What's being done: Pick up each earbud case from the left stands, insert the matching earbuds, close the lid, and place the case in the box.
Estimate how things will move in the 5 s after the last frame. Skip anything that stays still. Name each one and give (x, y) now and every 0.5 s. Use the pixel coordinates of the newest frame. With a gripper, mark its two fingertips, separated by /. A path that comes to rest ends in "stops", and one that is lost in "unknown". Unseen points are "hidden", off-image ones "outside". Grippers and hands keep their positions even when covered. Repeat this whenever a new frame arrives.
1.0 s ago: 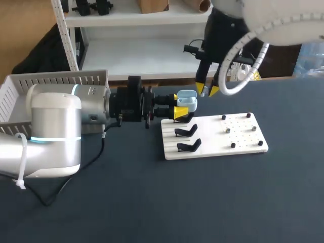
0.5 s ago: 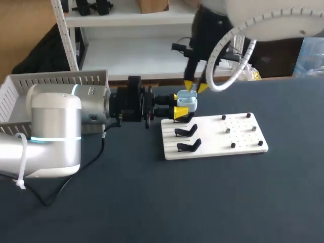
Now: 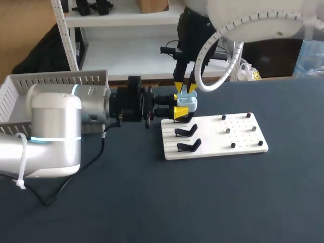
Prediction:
light blue earbud: (184, 90) (182, 91) (181, 92) (181, 93) (182, 93) (182, 94) (182, 95) (182, 95) (182, 96) stops
robot's right gripper: (182, 88)/(188, 88) (180, 90)/(186, 90) (178, 90)/(184, 90) (179, 90)/(186, 90) (180, 90)/(186, 90) (180, 91)/(186, 92) (180, 92)/(186, 92) (180, 91)/(186, 92) (180, 93)/(186, 94) stops

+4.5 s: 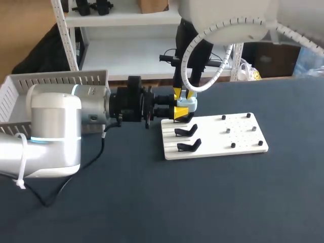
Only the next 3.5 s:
light blue earbud case: (187, 101) (187, 101) (187, 101) (187, 101) (187, 101) (187, 103) (176, 94) (123, 83)
robot's left gripper: (187, 99)/(187, 105) (187, 99)/(187, 105) (187, 99)/(187, 105) (187, 99)/(187, 105) (187, 99)/(187, 105) (187, 99)/(187, 105) (174, 89)/(175, 95) (119, 78)/(122, 84)
robot's right gripper: (181, 93)/(187, 94) (181, 94)/(187, 95) (178, 96)/(190, 97) (179, 77)/(210, 82) (190, 83)/(223, 89) (191, 87)/(225, 93) (198, 67)/(233, 77) (202, 70)/(236, 82)

